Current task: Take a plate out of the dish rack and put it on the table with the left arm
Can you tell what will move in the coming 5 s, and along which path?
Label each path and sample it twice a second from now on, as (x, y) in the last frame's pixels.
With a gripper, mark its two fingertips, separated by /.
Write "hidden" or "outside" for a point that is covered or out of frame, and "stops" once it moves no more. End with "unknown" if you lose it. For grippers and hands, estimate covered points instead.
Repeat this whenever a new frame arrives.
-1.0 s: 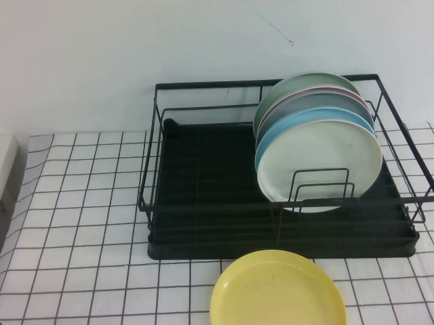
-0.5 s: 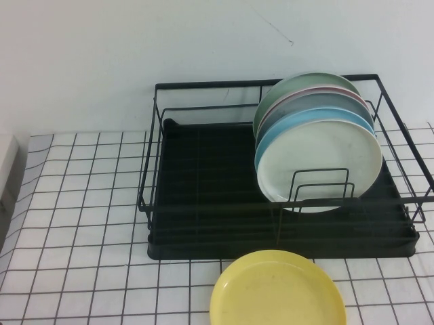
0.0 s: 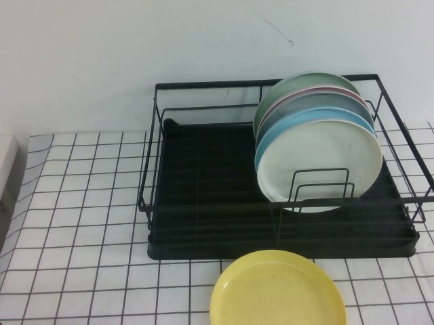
white plate: (319, 166) (319, 166) (319, 166) (319, 166) (319, 166) (319, 166) (319, 166) (317, 165) (319, 146) (324, 110) (344, 129)
robot's left gripper: outside outside outside outside (105, 115)/(105, 115) (235, 108)/(236, 110) (268, 115)/(275, 131) (269, 120)/(277, 137) (270, 110)/(272, 112) (264, 43)/(265, 44) (261, 60)/(262, 60)

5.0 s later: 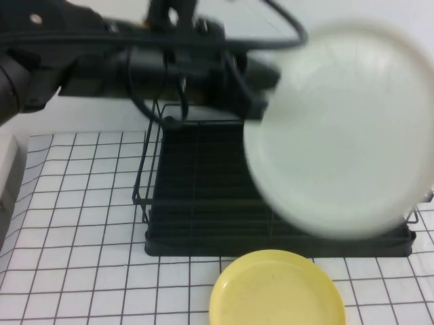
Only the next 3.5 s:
white plate: (344, 129) (291, 278) (284, 285) (281, 299) (280, 304) stops
robot's left gripper: (261, 60)/(262, 60) (227, 219)/(228, 219) (225, 229)/(225, 229) (214, 222)/(236, 235) (205, 184)/(206, 185) (194, 148)/(194, 148) (93, 151)/(93, 151) outside

